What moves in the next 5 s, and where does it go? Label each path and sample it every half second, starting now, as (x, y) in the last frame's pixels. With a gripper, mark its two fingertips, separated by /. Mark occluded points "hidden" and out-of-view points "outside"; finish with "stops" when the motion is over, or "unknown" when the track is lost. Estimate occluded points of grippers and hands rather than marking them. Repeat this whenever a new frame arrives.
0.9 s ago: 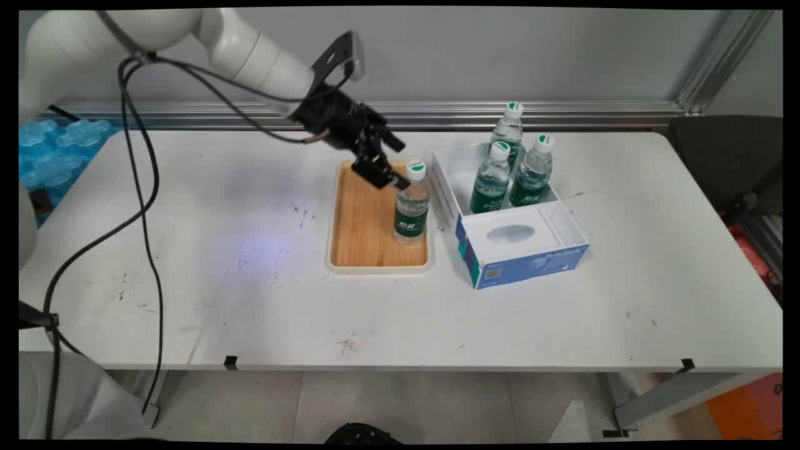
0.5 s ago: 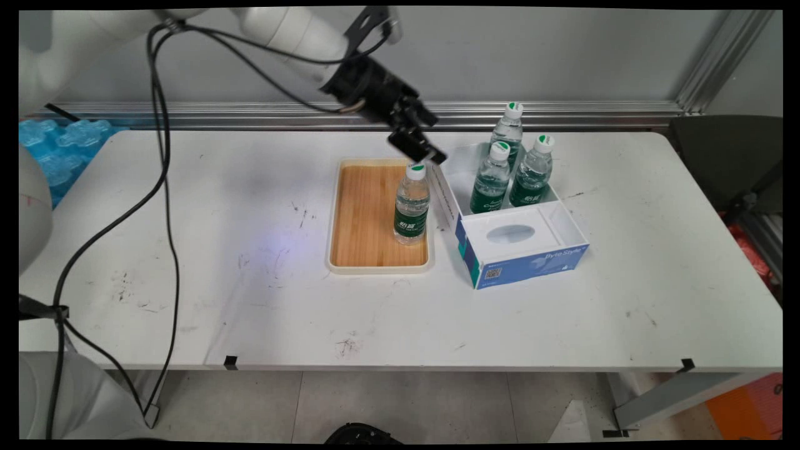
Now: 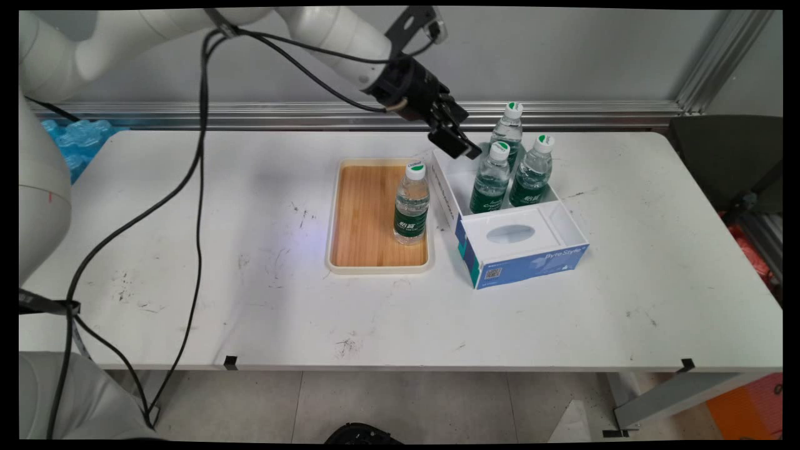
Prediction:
water bottle with green label: (491, 183) (491, 183) (490, 180) (492, 177) (493, 174) (480, 160) (462, 142) (438, 129) (395, 146) (369, 167) (364, 185)
black robot gripper: (478, 154)/(465, 117) (490, 169)/(480, 133) (497, 179)/(489, 145) (504, 178)/(497, 154) (507, 175)/(501, 153) (494, 159)/(488, 138) (477, 140)/(470, 118) (452, 126)/(445, 105) (408, 144)/(403, 121) (380, 166)/(376, 142) (374, 185)/(371, 160)

